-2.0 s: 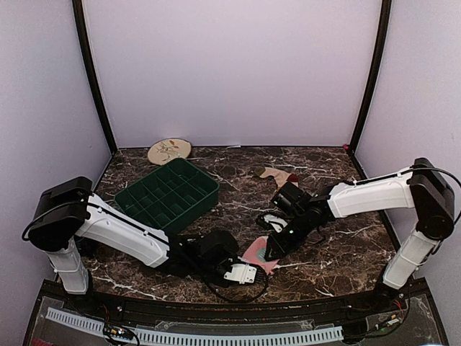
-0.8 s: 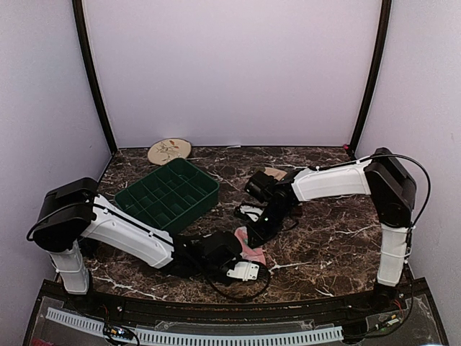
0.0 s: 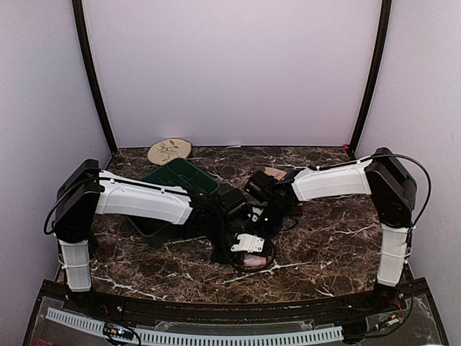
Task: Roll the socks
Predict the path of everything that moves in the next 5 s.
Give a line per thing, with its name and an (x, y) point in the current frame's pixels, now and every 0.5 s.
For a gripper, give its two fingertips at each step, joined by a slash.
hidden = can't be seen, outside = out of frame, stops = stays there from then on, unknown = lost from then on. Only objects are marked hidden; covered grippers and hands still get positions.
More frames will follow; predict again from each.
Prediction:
robot's right gripper: (249, 248)/(255, 243) (250, 246)/(260, 242) (259, 243)/(271, 238) (280, 247)/(293, 241) (277, 265)/(291, 253) (263, 273)/(273, 256) (258, 275)/(266, 253) (256, 270)/(263, 248) (258, 269)/(263, 251) (259, 267)/(261, 259) (259, 262)/(260, 259)

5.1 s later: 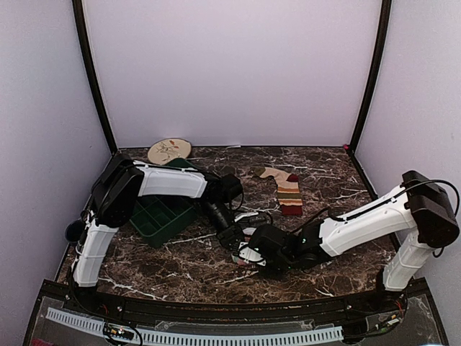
pink and teal sock: (249, 249) (249, 248) (247, 250) (247, 253) (249, 252) (251, 252) (252, 252) (254, 253) (256, 255) (257, 259) (254, 266)
robot's left gripper: (243, 252)/(245, 257) (238, 245)/(243, 255) (224, 234)/(233, 251) (209, 236)/(219, 258) (220, 235)/(227, 265) (237, 246)/(236, 279) (245, 244)/(243, 265) (245, 250)/(243, 263) (247, 260)/(246, 266) (247, 263)/(246, 268) (240, 267)/(238, 272)
robot's right gripper: (259, 262)/(259, 259) (257, 262)/(258, 259) (258, 262)/(259, 259) (256, 263)/(257, 260) (252, 265)/(253, 263) (254, 267)/(255, 265) (256, 268)/(257, 267) (255, 269)/(256, 268) (255, 271)/(260, 267) (257, 264)/(265, 259) (262, 252)/(273, 246)

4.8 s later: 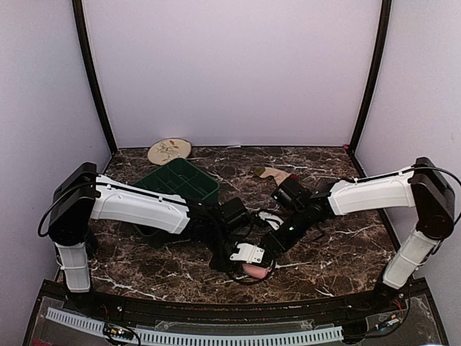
pink and teal sock: (254, 266) (252, 266) (250, 267) (249, 267) (248, 267) (248, 267) (248, 267) (247, 265) (244, 262) (241, 261) (240, 258)
robot's left gripper: (243, 267)/(241, 272) (239, 269)/(237, 273) (237, 271)/(236, 274) (237, 272)/(236, 276) (237, 273)/(236, 277) (237, 273)/(236, 276) (237, 274)/(236, 277) (236, 266)/(236, 273) (228, 255)/(232, 264) (210, 238)/(216, 249) (211, 240)/(216, 253)
robot's right gripper: (258, 258)/(268, 253) (273, 242)/(286, 235) (272, 259)/(284, 248) (260, 279)/(273, 262) (250, 285)/(262, 264) (250, 282)/(260, 260) (250, 278)/(253, 268) (250, 276)/(251, 272) (249, 272)/(250, 268) (247, 270)/(249, 267) (247, 269)/(249, 267)

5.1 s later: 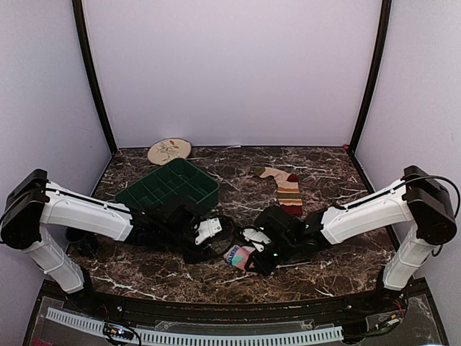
pink and teal sock: (241, 258) (247, 261) (251, 262) (251, 263) (253, 265) (253, 265) (254, 265) (254, 265) (254, 265) (256, 266) (257, 267)
robot's left gripper: (212, 241)/(216, 254) (227, 242)/(229, 259) (233, 249)/(233, 267) (242, 250)/(240, 268) (247, 248)/(245, 269) (239, 252)/(237, 281) (250, 244)/(250, 272) (250, 249)/(250, 274) (253, 262)/(251, 274) (254, 263)/(253, 271) (255, 262)/(253, 270)
robot's right gripper: (247, 269)/(249, 267) (247, 268)/(249, 268) (251, 268)/(253, 268) (251, 270)/(253, 270) (252, 271)/(254, 271) (253, 273)/(254, 273) (254, 272)/(255, 272) (253, 272)/(255, 272) (254, 272)/(256, 273) (255, 272)/(260, 273) (261, 268)/(269, 267)

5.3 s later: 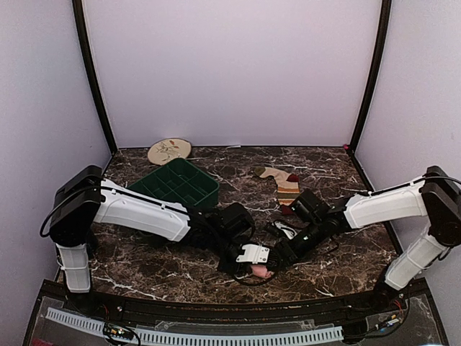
pink and teal sock: (258, 268) (248, 265) (221, 212) (162, 163) (131, 183) (139, 187) (141, 193) (142, 198) stops
robot's left gripper: (252, 265)/(250, 273) (239, 264)/(238, 270) (213, 209)/(215, 215) (153, 162)/(159, 164) (127, 179)/(133, 179) (137, 183)/(142, 181) (137, 191)/(142, 187) (136, 198)/(141, 195) (141, 192)/(145, 188) (139, 193)/(144, 189) (138, 195)/(143, 192)
robot's right gripper: (269, 268)/(278, 265) (275, 262)/(286, 259) (259, 237)/(270, 234) (239, 214)/(250, 211) (223, 195)/(235, 190) (212, 175)/(224, 168) (214, 173)/(225, 166) (214, 176)/(222, 171) (218, 189)/(229, 182) (216, 159)/(228, 152) (203, 169)/(215, 162)

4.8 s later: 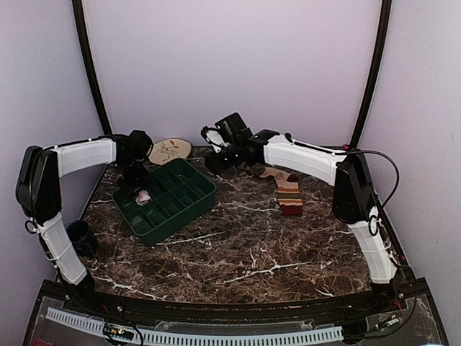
robot's left gripper: (138, 195)/(143, 192) (139, 198)/(144, 194) (142, 202)/(146, 198) (137, 202)/(149, 192) (135, 199)/(147, 188) (139, 184)/(147, 176) (145, 189)/(150, 184) (145, 196)/(150, 191) (148, 181)/(153, 176) (140, 193)/(144, 190) (140, 198)/(143, 195)
robot's right gripper: (207, 166)/(219, 159) (202, 174)/(214, 166) (203, 179)/(214, 171) stops

